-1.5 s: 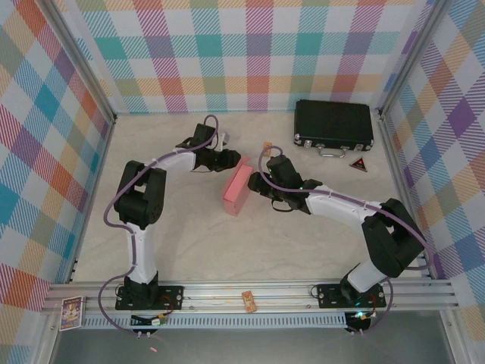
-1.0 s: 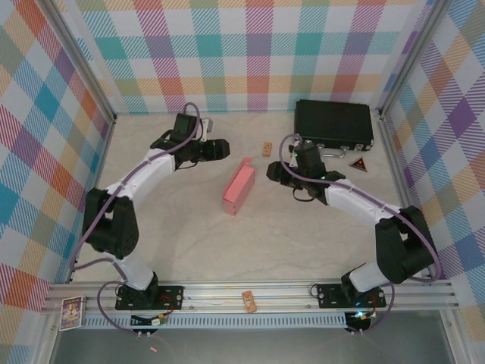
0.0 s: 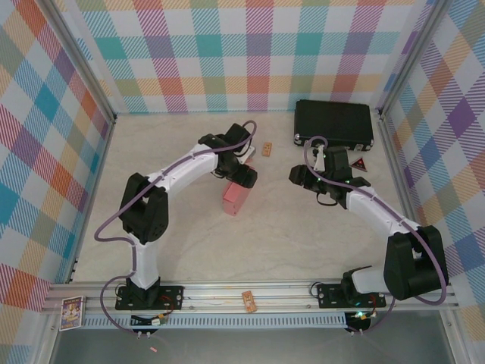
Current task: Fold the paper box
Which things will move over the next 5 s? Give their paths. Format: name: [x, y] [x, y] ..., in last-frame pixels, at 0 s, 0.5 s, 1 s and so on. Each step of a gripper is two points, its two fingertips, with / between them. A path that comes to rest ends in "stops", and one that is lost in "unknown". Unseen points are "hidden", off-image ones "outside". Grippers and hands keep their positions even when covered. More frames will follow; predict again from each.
pink paper box: [238, 188] [241, 190] [243, 192] [248, 193] stops
robot's left gripper: [231, 175]/[249, 183] [239, 180]/[247, 185] [245, 181]/[251, 190] [253, 186]/[252, 197] [257, 182]/[254, 197] [257, 171]/[255, 192] [221, 147]/[239, 163] [201, 175]/[221, 173] [212, 177]/[226, 175] [218, 181]/[229, 179] [222, 183]/[230, 181]
robot's right gripper: [292, 175]/[302, 178] [293, 175]/[303, 179] [294, 177]/[305, 181] [296, 180]/[307, 184] [296, 182]/[306, 186] [290, 173]/[301, 176] [283, 163]/[293, 163] [272, 174]/[281, 174] [271, 178]/[279, 178] [269, 180]/[277, 179] [267, 181]/[275, 181]

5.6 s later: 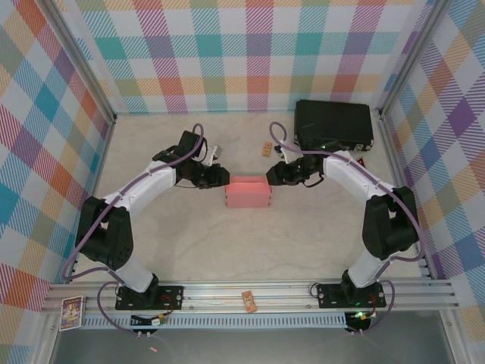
robot's left gripper: [225, 183]/[230, 182] [224, 184]/[229, 183] [224, 185]/[228, 184] [222, 186]/[226, 185] [221, 186]/[225, 186] [222, 188]/[224, 188] [221, 190]/[224, 190] [220, 193]/[226, 193] [218, 188]/[227, 190] [215, 184]/[226, 184] [216, 188]/[226, 188]

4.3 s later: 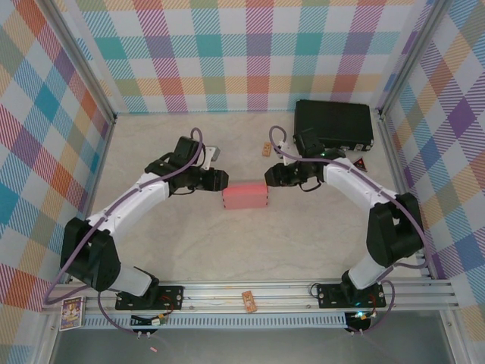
robot's left gripper: [215, 181]/[226, 182] [215, 186]/[226, 186] [217, 194]/[226, 194] [219, 206]/[226, 207] [218, 208]/[226, 208] [185, 187]/[201, 187] [151, 176]/[172, 175] [148, 179]/[174, 177] [156, 177]/[180, 176] stops
robot's right gripper: [265, 182]/[272, 182] [264, 184]/[271, 184] [265, 193]/[272, 193] [267, 204]/[274, 204] [270, 209]/[276, 209] [293, 191]/[301, 191] [325, 173]/[338, 175] [333, 176]/[351, 179] [329, 176]/[347, 177] [324, 173]/[348, 174] [324, 173]/[349, 175]

